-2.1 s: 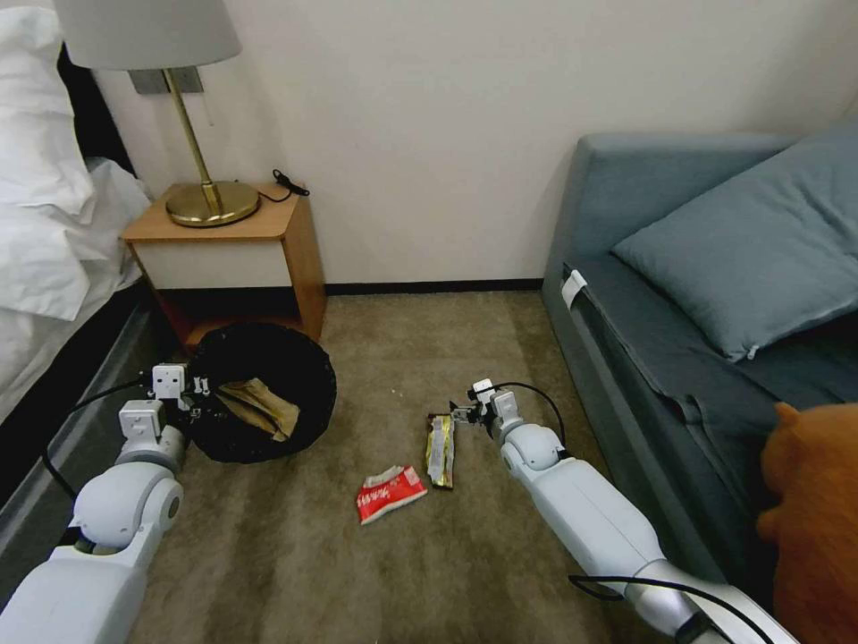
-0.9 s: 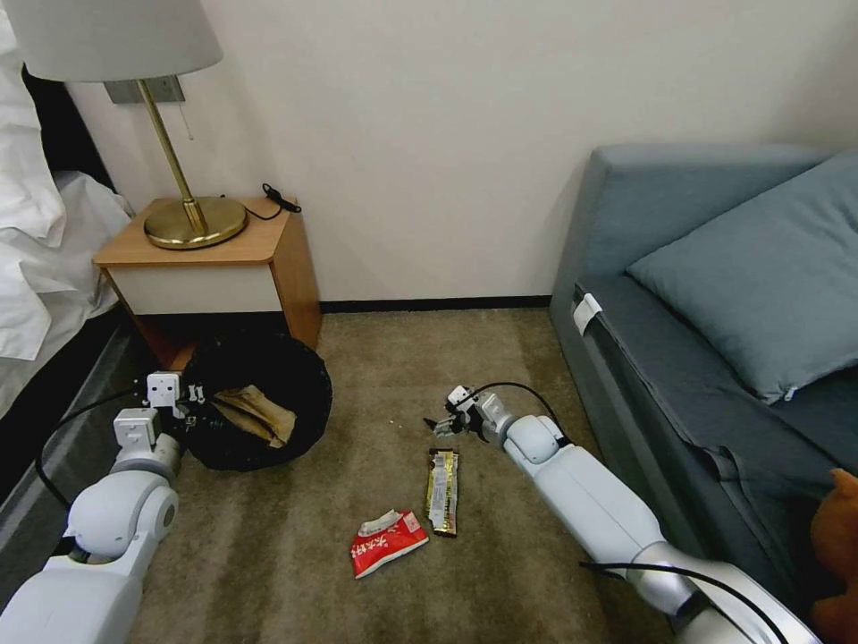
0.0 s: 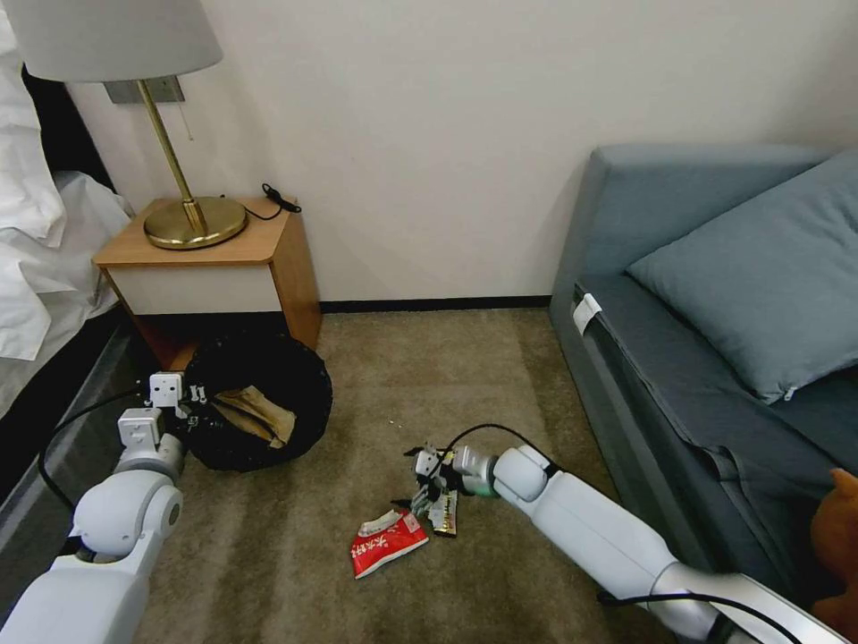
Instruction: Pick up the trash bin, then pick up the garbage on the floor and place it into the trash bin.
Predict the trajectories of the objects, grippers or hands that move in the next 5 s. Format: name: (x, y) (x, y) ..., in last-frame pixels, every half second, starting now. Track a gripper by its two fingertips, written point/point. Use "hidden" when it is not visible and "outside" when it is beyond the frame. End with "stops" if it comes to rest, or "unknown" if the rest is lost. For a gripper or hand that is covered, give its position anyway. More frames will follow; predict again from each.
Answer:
red and white wrapper: (386, 542) (386, 542) (386, 542) (386, 542) (385, 545) (387, 539) (397, 475) (382, 394) (354, 365) (326, 377) (302, 393)
robot's right gripper: (405, 459)/(393, 505) (395, 487)/(384, 535) (399, 495)/(388, 543) (407, 501)/(397, 546) (403, 518)/(399, 538) (405, 521)/(405, 521) (410, 471)/(410, 471) (421, 391)/(421, 391) (332, 325)/(332, 325) (308, 337)/(308, 337) (314, 329)/(306, 354)

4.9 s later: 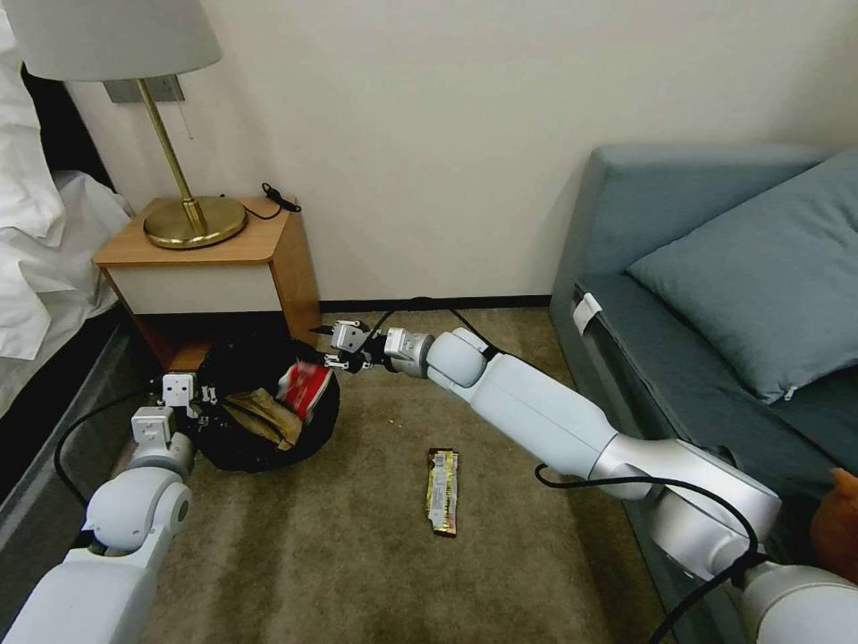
red and white wrapper: (304, 388) (290, 413) (279, 433) (279, 435) (284, 443) stops
robot's left gripper: (205, 376)/(208, 376) (204, 372)/(207, 372) (203, 373)/(207, 373) (199, 375)/(203, 375) (207, 382)/(210, 382) (211, 385)/(215, 385) stops
robot's right gripper: (314, 332)/(308, 351) (344, 316)/(331, 362) (418, 363)/(405, 405) (429, 417)/(414, 458) (438, 435)/(420, 474) (449, 442)/(430, 478) (450, 458)/(431, 495) (455, 465)/(436, 502) (451, 473)/(435, 508) (445, 483)/(435, 505) (441, 493)/(440, 496)

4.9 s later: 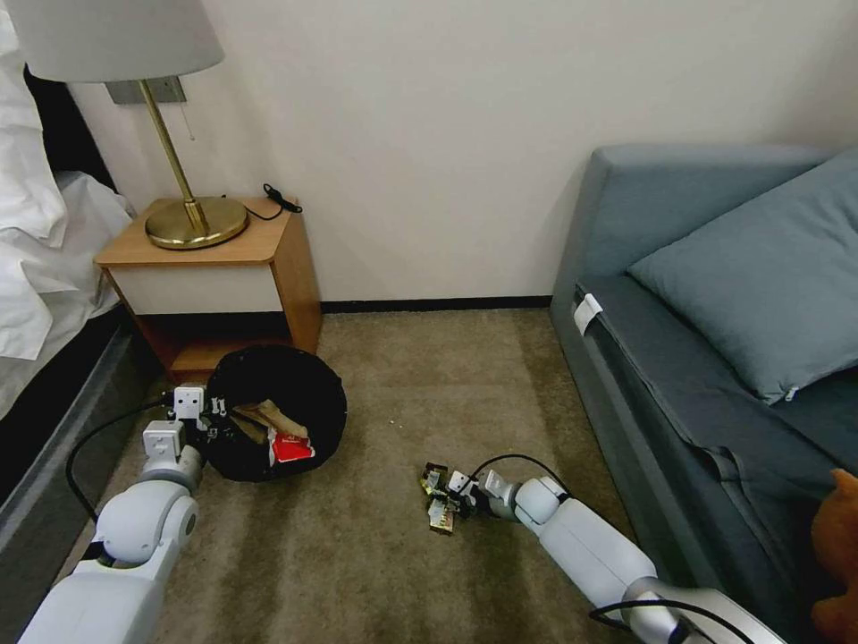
trash bin with black liner: (273, 412) (273, 409) (278, 404) (283, 400) (283, 399) (284, 399) (279, 399) (273, 400) (272, 412) (272, 427) (272, 433)
red and white wrapper: (290, 447) (291, 443) (294, 439) (299, 433) (300, 433) (300, 432) (300, 429) (299, 425) (299, 427) stops
yellow and silver wrapper: (438, 498) (447, 470) (434, 411) (416, 345) (356, 358) (297, 370) (285, 386) (284, 402) (284, 417) (284, 432) (284, 437)
crumpled brown paper: (268, 424) (268, 421) (273, 416) (279, 412) (279, 411) (280, 411) (279, 414) (278, 418) (278, 427) (279, 438) (279, 443)
robot's left gripper: (215, 387)/(219, 387) (215, 384)/(218, 384) (222, 375)/(225, 375) (225, 374)/(229, 374) (225, 373)/(229, 373) (228, 372)/(231, 372) (225, 372)/(228, 372) (212, 378)/(215, 378) (216, 411)/(219, 409) (207, 434)/(220, 425) (153, 413)/(202, 396)
robot's right gripper: (441, 492)/(439, 497) (445, 471)/(445, 471) (452, 392)/(452, 392) (410, 339)/(410, 339) (329, 337)/(329, 338) (284, 364)/(284, 364) (296, 361)/(290, 385) (328, 306)/(310, 353) (381, 293)/(357, 336) (382, 316)/(359, 359) (411, 320)/(377, 350)

